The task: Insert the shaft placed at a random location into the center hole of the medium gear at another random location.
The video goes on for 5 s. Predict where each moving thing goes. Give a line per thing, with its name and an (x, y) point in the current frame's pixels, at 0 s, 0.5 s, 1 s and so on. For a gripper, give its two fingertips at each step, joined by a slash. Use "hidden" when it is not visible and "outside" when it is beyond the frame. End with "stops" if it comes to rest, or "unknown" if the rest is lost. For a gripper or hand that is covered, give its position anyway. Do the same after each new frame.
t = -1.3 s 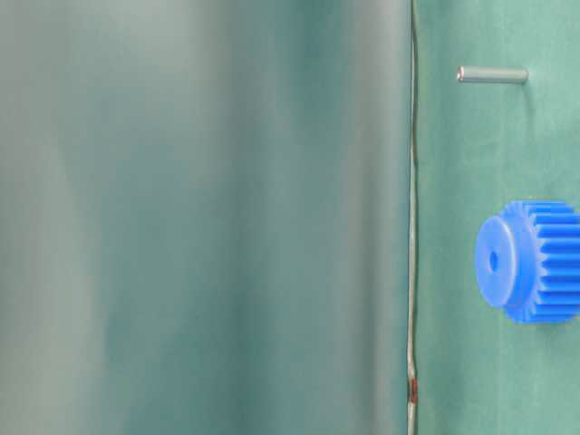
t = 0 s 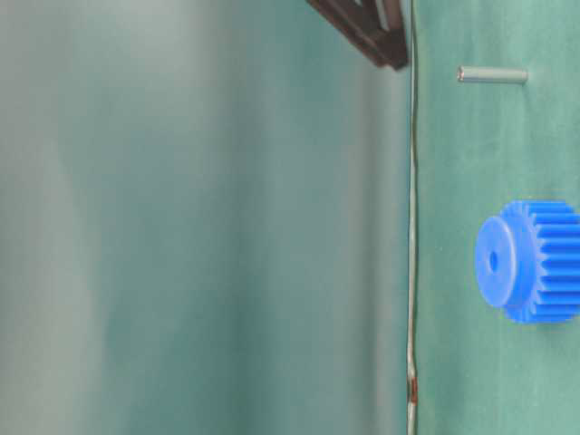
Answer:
metal shaft: (492, 75) (492, 75) (491, 75) (469, 93) (440, 115) (412, 138) (422, 176) (444, 219) (457, 255) (424, 255) (451, 261)
black robot gripper: (401, 66)/(382, 64) (469, 84)/(445, 78) (473, 83)/(461, 80) (448, 100)/(440, 98) (418, 122)/(411, 120) (388, 144)/(381, 142) (397, 183)/(391, 180) (418, 228)/(412, 224) (430, 264)/(424, 260) (397, 264)/(391, 259) (424, 272)/(418, 267)

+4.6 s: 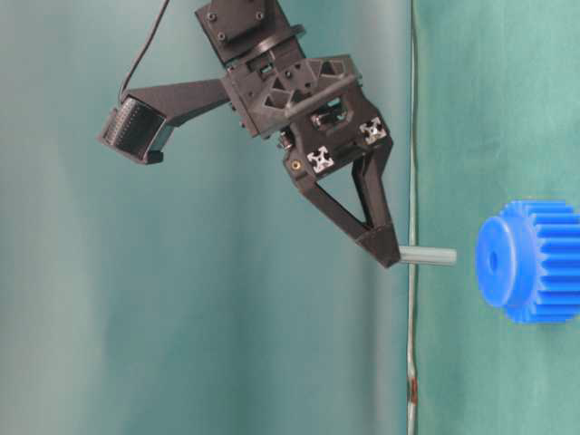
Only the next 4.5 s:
metal shaft: (420, 255) (456, 262) (463, 262) (458, 260) (458, 260) (471, 261) (491, 261) (511, 261) (516, 262) (517, 262)
black robot gripper: (392, 264)/(387, 259) (429, 273)/(423, 268) (436, 275)/(430, 269) (431, 272)/(425, 267) (432, 271)/(425, 266) (445, 273)/(439, 268) (465, 272)/(458, 267) (485, 271)/(478, 267) (480, 278)/(464, 267) (473, 285)/(450, 267)

